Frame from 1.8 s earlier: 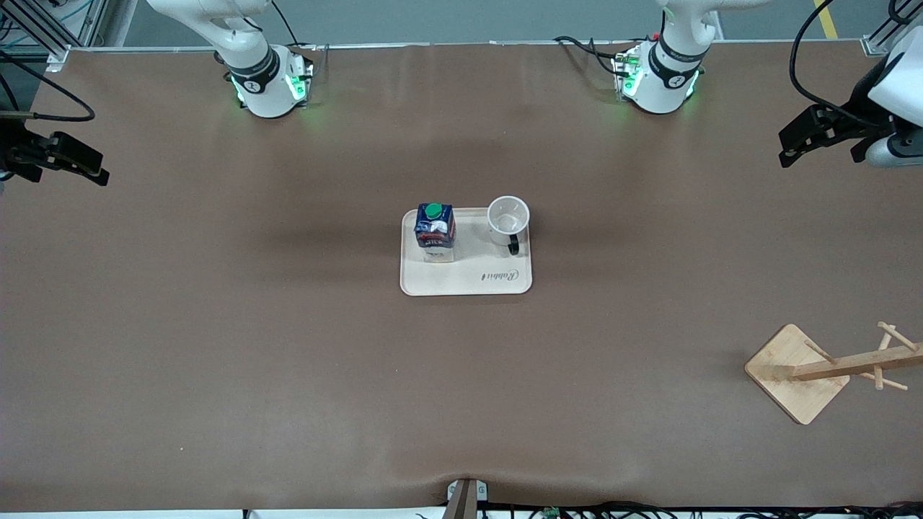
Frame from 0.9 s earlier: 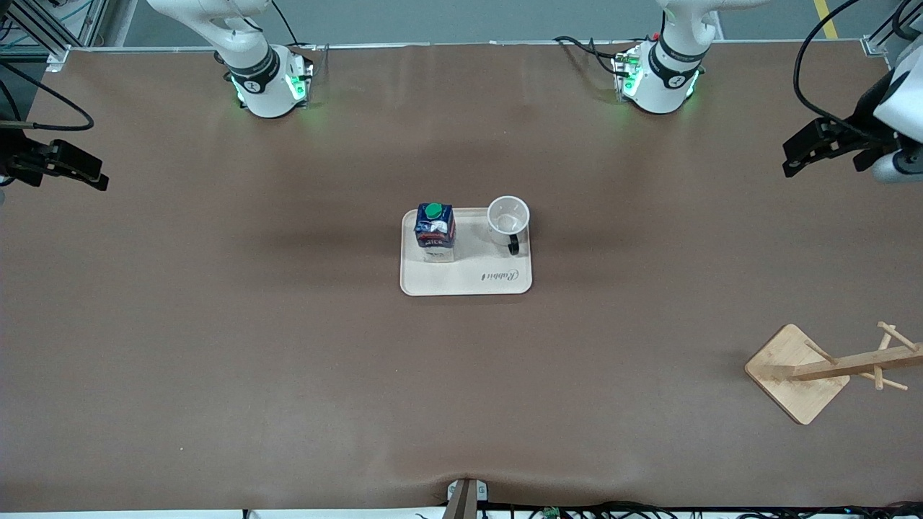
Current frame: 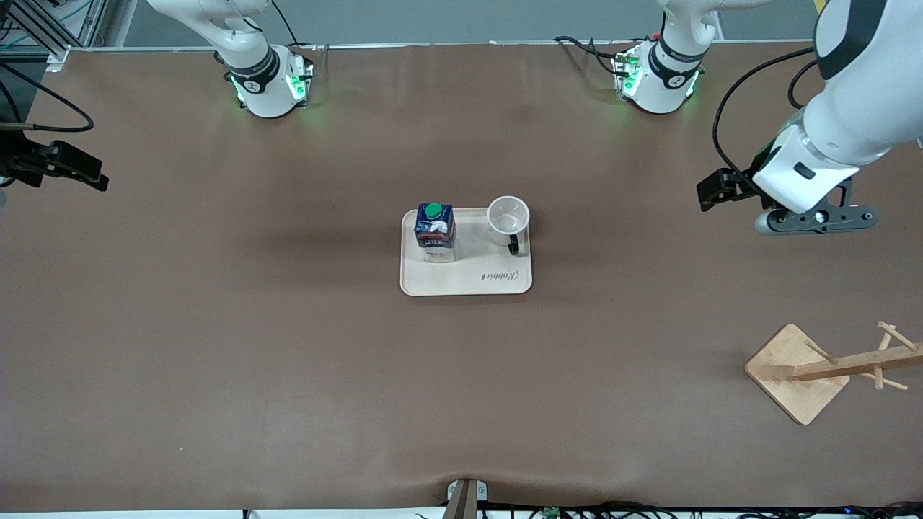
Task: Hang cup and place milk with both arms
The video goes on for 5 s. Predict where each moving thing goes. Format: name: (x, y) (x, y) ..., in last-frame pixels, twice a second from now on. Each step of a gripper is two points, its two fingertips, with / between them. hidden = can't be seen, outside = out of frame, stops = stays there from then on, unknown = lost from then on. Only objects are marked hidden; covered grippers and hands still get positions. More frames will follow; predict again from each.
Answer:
white smiley mug: (508, 222) (508, 222) (508, 222) (508, 222) (508, 222) (508, 222) (508, 222) (513, 236) (518, 252) (523, 267) (551, 293)
robot's left gripper: (704, 205)/(760, 203) (656, 214)/(709, 209) (601, 212)/(648, 201) (573, 218)/(617, 207) (541, 222)/(580, 210) (519, 210)/(553, 201) (509, 211)/(533, 205) (517, 216)/(519, 216) (513, 232)/(516, 231) (538, 255)/(541, 254) (570, 285)/(572, 284)

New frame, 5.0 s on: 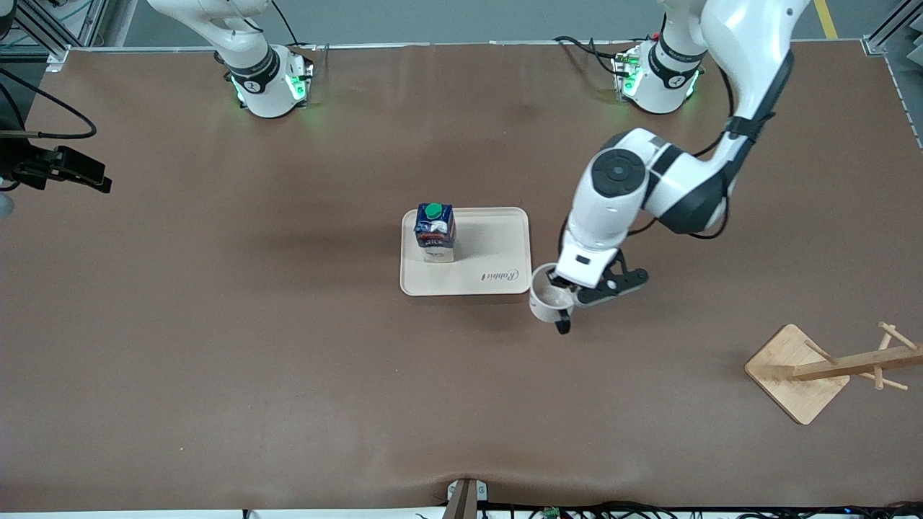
white smiley mug: (552, 294) (602, 317) (635, 324) (659, 329) (682, 333) (703, 329) (725, 322) (764, 303) (795, 292) (820, 291) (842, 291)
robot's left gripper: (573, 287)/(575, 286) (620, 310)/(623, 309) (656, 320)/(658, 320) (677, 326)/(680, 325) (702, 329)/(704, 329) (737, 336)/(740, 335) (749, 320)/(752, 320) (783, 299)/(786, 299) (820, 294)/(824, 294) (850, 291)/(854, 292) (867, 293)/(871, 293)
robot's right gripper: (47, 184)/(107, 187) (46, 183)/(106, 186) (45, 183)/(105, 186) (66, 186)/(126, 186) (69, 193)/(129, 193) (86, 198)/(145, 197) (94, 202)/(151, 200) (93, 202)/(150, 200) (100, 194)/(154, 194) (197, 199)/(250, 197) (282, 196)/(332, 197)

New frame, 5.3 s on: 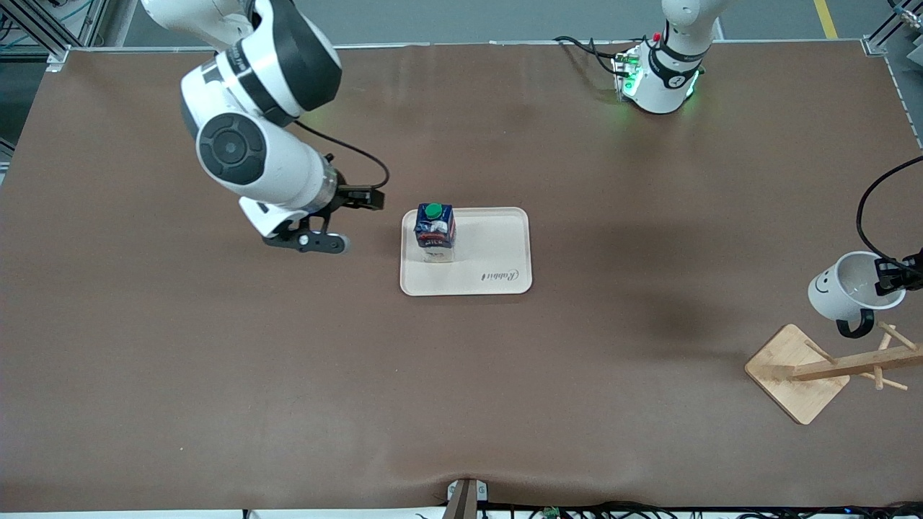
white smiley mug: (852, 290) (863, 287) (877, 288) (876, 318) (864, 351) (863, 334) stops
blue milk carton: (436, 232) (436, 232) (436, 232) (436, 233) (407, 234) (320, 240) (239, 256) (190, 271) stops
robot's left gripper: (879, 290)/(882, 291) (886, 290)/(890, 290) (903, 288)/(907, 288) (918, 300)/(922, 300) (897, 301)/outside (852, 275)/(907, 276) (790, 232)/(846, 226) (804, 229)/(861, 222) (799, 228)/(862, 222) (795, 202)/(860, 193) (790, 173)/(855, 163)
robot's right gripper: (326, 199)/(373, 204) (390, 207)/(434, 215) (408, 218)/(451, 225) (416, 224)/(448, 229) (398, 223)/(429, 230) (285, 232)/(315, 241) (203, 252)/(232, 259) (145, 269)/(174, 272) (154, 269)/(181, 272) stops

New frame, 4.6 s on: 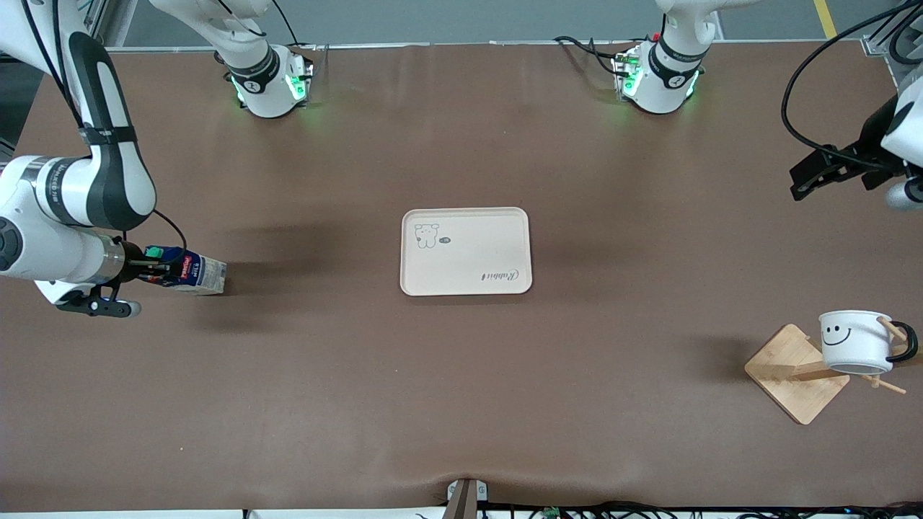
robot's left gripper: (797, 196)/(861, 186) (791, 171)/(855, 162) (785, 172)/(848, 163) (784, 167)/(847, 157) (783, 166)/(847, 157) (782, 164)/(845, 155) (777, 164)/(840, 156) (774, 165)/(836, 157) stops
robot's right gripper: (150, 267)/(177, 270) (153, 262)/(180, 266) (149, 261)/(183, 266) (152, 247)/(193, 253) (143, 243)/(185, 250) (143, 244)/(185, 250) (140, 244)/(184, 250) (126, 246)/(173, 251) (92, 221)/(144, 224) (68, 164)/(124, 163) (56, 159)/(115, 159)

